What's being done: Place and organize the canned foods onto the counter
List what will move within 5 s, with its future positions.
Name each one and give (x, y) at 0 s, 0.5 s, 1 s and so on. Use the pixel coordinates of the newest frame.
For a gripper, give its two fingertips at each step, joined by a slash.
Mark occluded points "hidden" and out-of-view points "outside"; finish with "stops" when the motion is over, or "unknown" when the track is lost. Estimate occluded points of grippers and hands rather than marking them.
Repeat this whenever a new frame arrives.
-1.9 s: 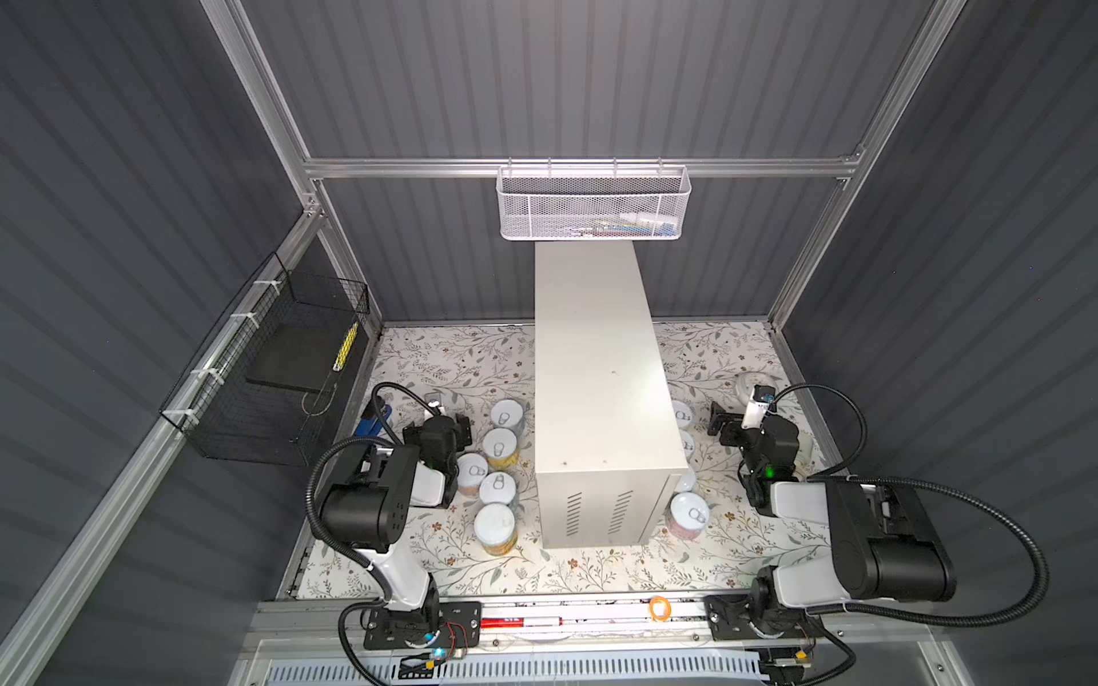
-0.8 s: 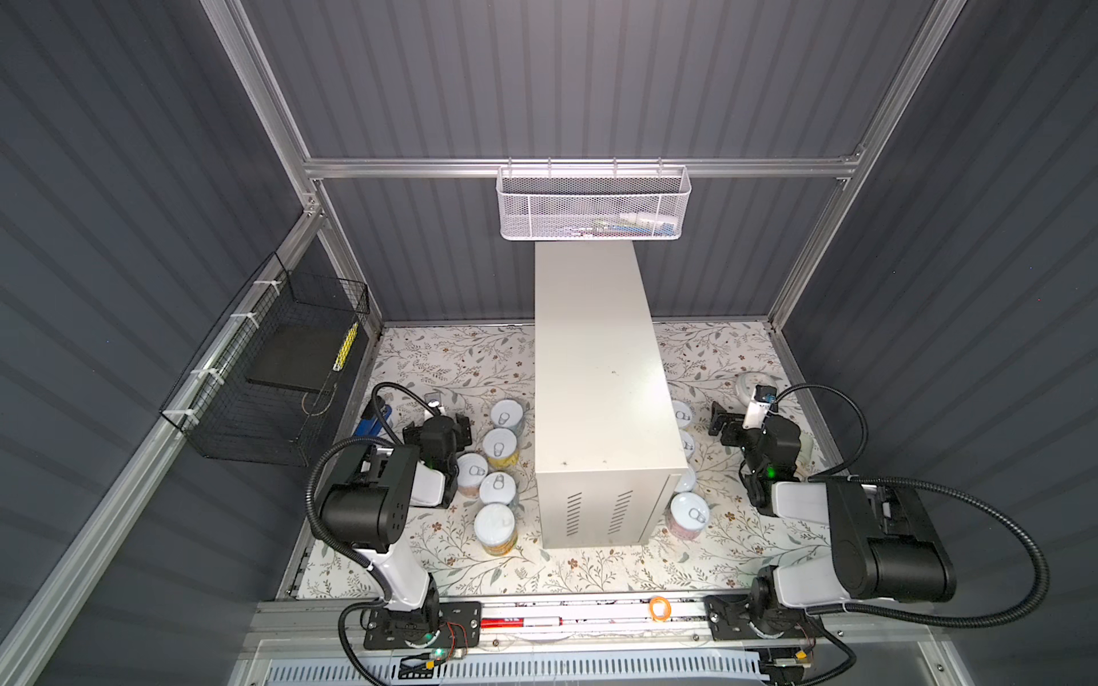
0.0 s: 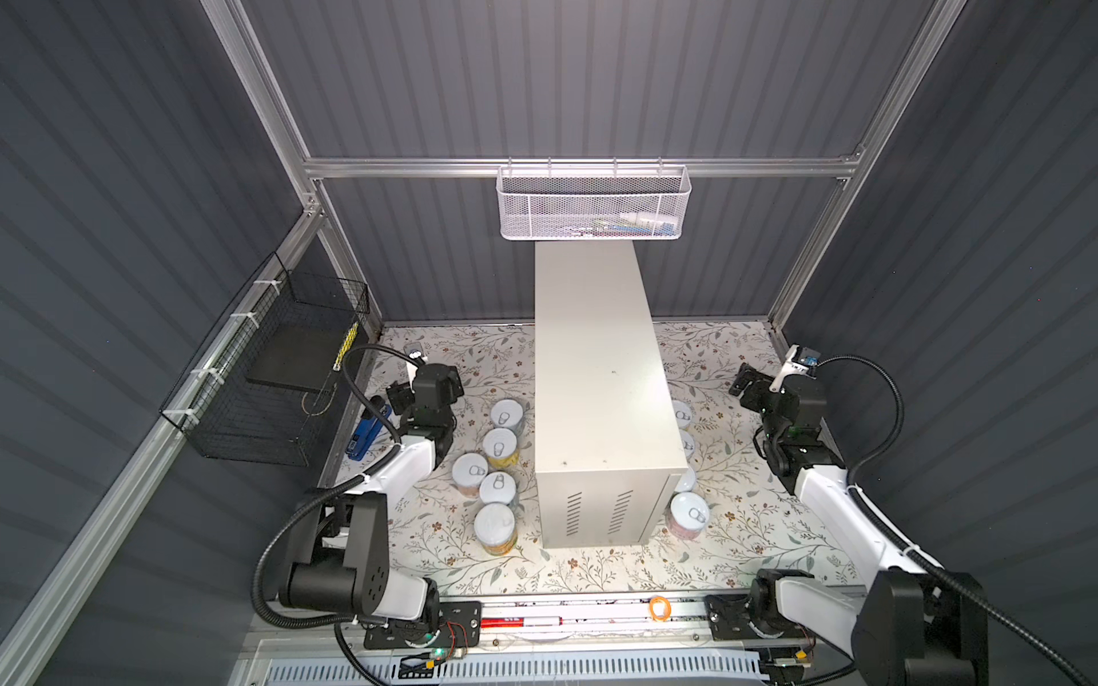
orange-labeled can with white lid: (496, 530) (496, 530) (496, 530) (496, 530) hidden hidden hidden hidden hidden (468, 329) (502, 297)
robot's left gripper: (397, 383)/(440, 369) (430, 416)/(476, 403) (457, 470)/(507, 465) (466, 522)/(516, 518) (470, 535)/(517, 527) (478, 528)/(521, 518) (478, 525)/(514, 517) (472, 520)/(509, 513) (442, 468)/(487, 462) (429, 379)/(483, 380) (466, 267)/(528, 281)
robot's right gripper: (745, 364)/(787, 379) (734, 407)/(778, 426) (725, 429)/(769, 446) (722, 432)/(766, 449) (721, 436)/(764, 453) (719, 435)/(762, 451) (716, 435)/(759, 451) (715, 433)/(758, 449) (713, 432)/(755, 448) (711, 425)/(752, 441) (713, 389)/(754, 405)

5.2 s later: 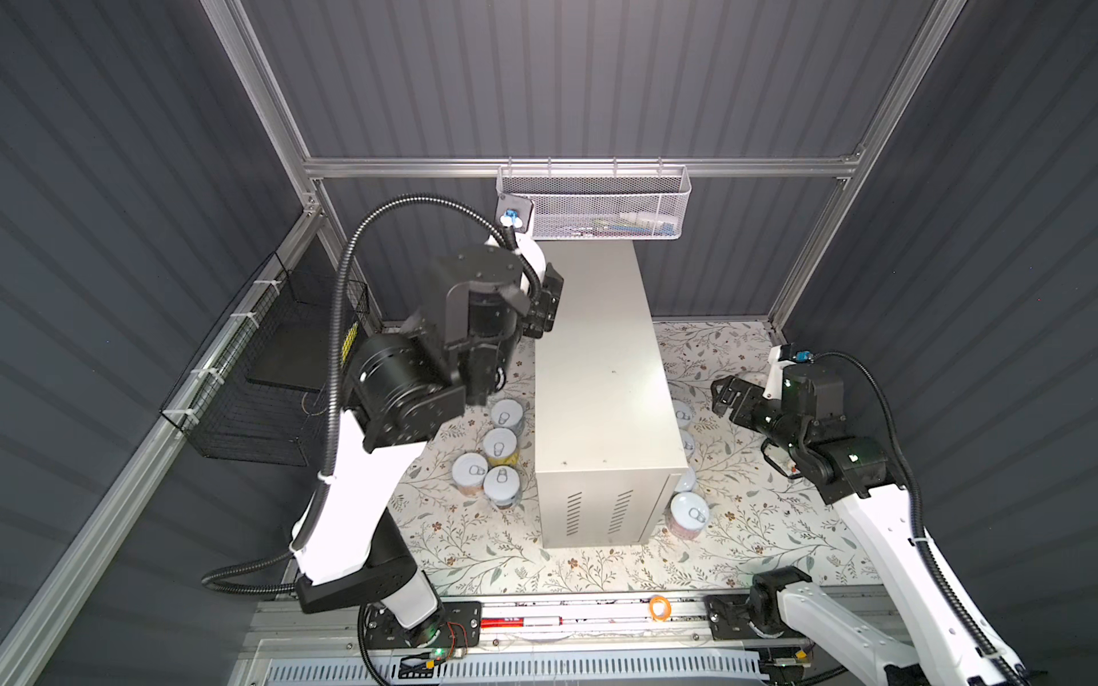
orange-labeled can with white lid: (525, 276) hidden (532, 259) (552, 273) (567, 285) (566, 288) (566, 292) (566, 293) (567, 290) (568, 286) hidden
robot's left gripper: (487, 253)/(544, 267) (489, 259)/(530, 262) (511, 258)/(550, 258) (538, 273)/(577, 276) (546, 280)/(585, 284) (548, 283)/(587, 287) (545, 270)/(595, 274) (547, 245)/(600, 248) (556, 276)/(574, 278) (572, 313)/(585, 314) (569, 302)/(601, 306)
robot's right gripper: (713, 382)/(755, 397) (717, 378)/(759, 392) (721, 365)/(765, 379) (721, 368)/(765, 382) (723, 369)/(766, 382) (721, 369)/(763, 382) (720, 367)/(763, 380) (726, 357)/(770, 370) stops

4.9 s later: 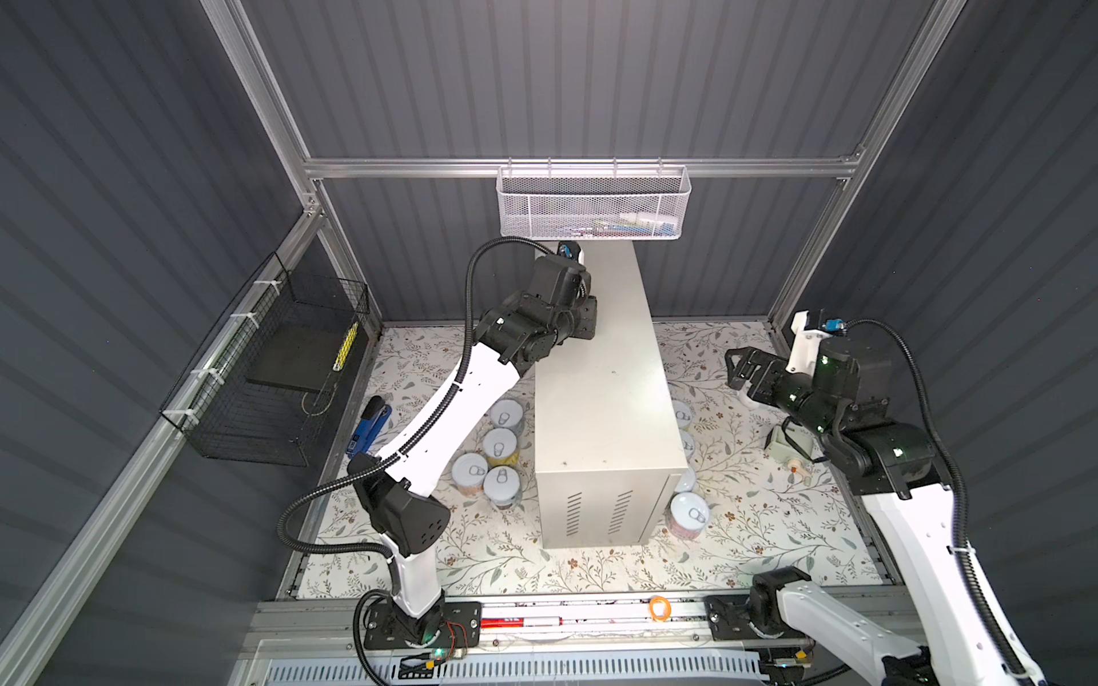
orange-labeled can with white lid: hidden (558, 274) (558, 274) (558, 273) (555, 259) (554, 243) (557, 233) (569, 232) stops
robot's left gripper: (568, 304)/(591, 306) (585, 312)/(621, 321) (541, 314)/(581, 323) (519, 305)/(555, 311) (526, 283)/(561, 287) (533, 263)/(563, 264) (537, 256)/(564, 256) (551, 253)/(579, 255) (513, 258)/(554, 259) (435, 353)/(489, 348) (441, 442)/(490, 433)
robot's right gripper: (727, 351)/(771, 365) (720, 348)/(762, 362) (716, 346)/(756, 359) (714, 345)/(755, 358) (709, 342)/(749, 355) (704, 337)/(745, 350) (700, 338)/(741, 351) (697, 334)/(737, 347) (705, 351)/(746, 363) (698, 443)/(742, 454) (682, 478)/(726, 488)

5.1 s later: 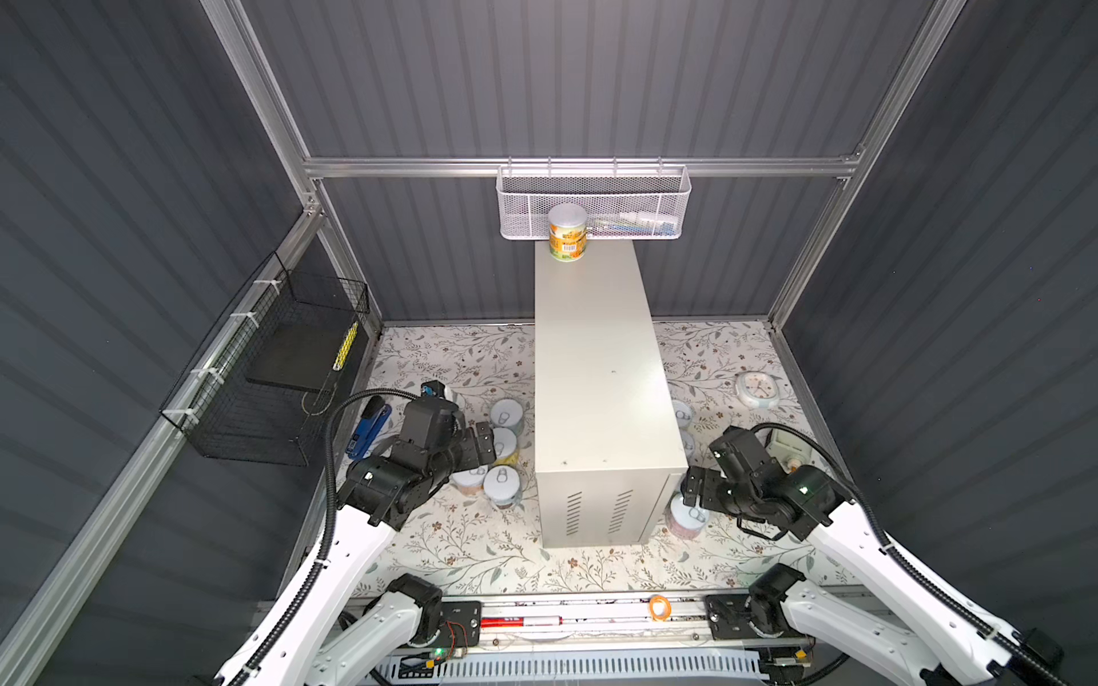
pink pull-tab can: (686, 516) (686, 516) (686, 516) (688, 516) (690, 516) hidden hidden (693, 345) (652, 348) (640, 351) (640, 352)
robot's left gripper: (444, 444)/(492, 435) (465, 437)/(509, 428) (471, 435)/(514, 427) (472, 434)/(515, 426) (471, 428)/(515, 422) (475, 401)/(520, 400) (474, 391)/(520, 392) stops
robot's right gripper: (680, 483)/(724, 494) (667, 499)/(709, 510) (663, 502)/(700, 512) (666, 505)/(696, 514) (676, 490)/(707, 498) (709, 421)/(747, 426) (714, 362)/(754, 360) (670, 346)/(705, 335) (622, 350)/(654, 337) (607, 351)/(652, 333) (610, 333)/(657, 316)

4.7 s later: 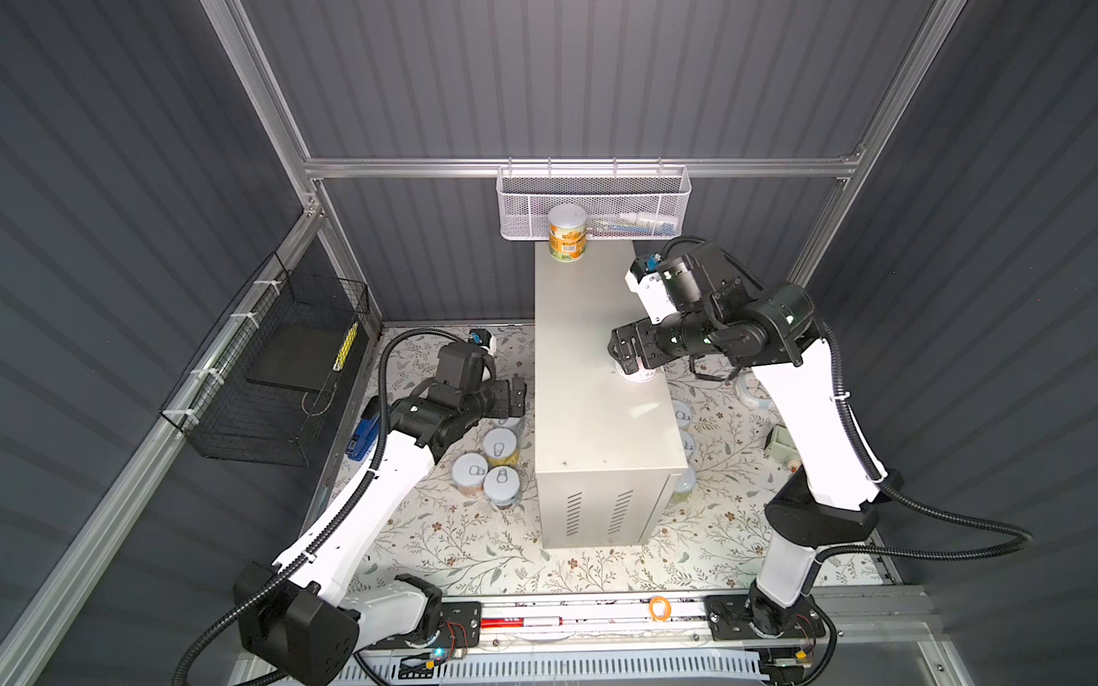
pink pull-tab can: (640, 352) (640, 352) (638, 349) (634, 340) (627, 318) (618, 289) (612, 266) (611, 252) (611, 245) stops
robot's right gripper: (606, 348)/(652, 331) (626, 326)/(671, 311) (632, 387)/(668, 372) (627, 361)/(652, 354) (620, 332)/(643, 328) (615, 300)/(638, 298) (607, 267)/(629, 266) (606, 258)/(628, 257) (606, 255)/(627, 255) (606, 248)/(627, 249) (633, 269)/(663, 269)

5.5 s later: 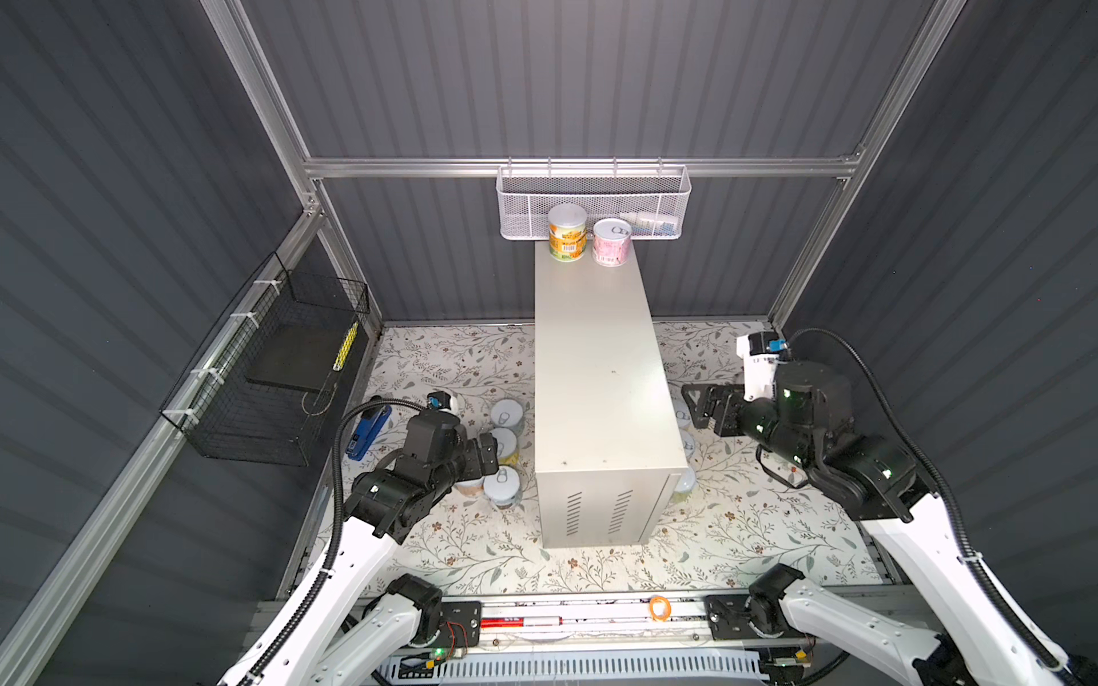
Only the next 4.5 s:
pale green can with silver lid: (679, 484) (679, 484) (679, 484) hidden hidden hidden hidden hidden (748, 382) (704, 355)
robot's left gripper: (449, 450)/(496, 444) (464, 464)/(510, 459) (485, 454)/(528, 448) (495, 444)/(538, 440) (496, 441)/(539, 438) (496, 442)/(539, 440) (495, 443)/(538, 441) (483, 425)/(528, 422) (446, 375)/(495, 370) (462, 342)/(512, 342)
robot's right gripper: (683, 386)/(724, 386) (695, 466)/(738, 475) (686, 476)/(727, 489) (664, 468)/(703, 480) (655, 473)/(693, 483) (654, 472)/(688, 480) (654, 472)/(684, 479) (679, 463)/(712, 469) (717, 404)/(758, 407) (672, 355)/(711, 348)

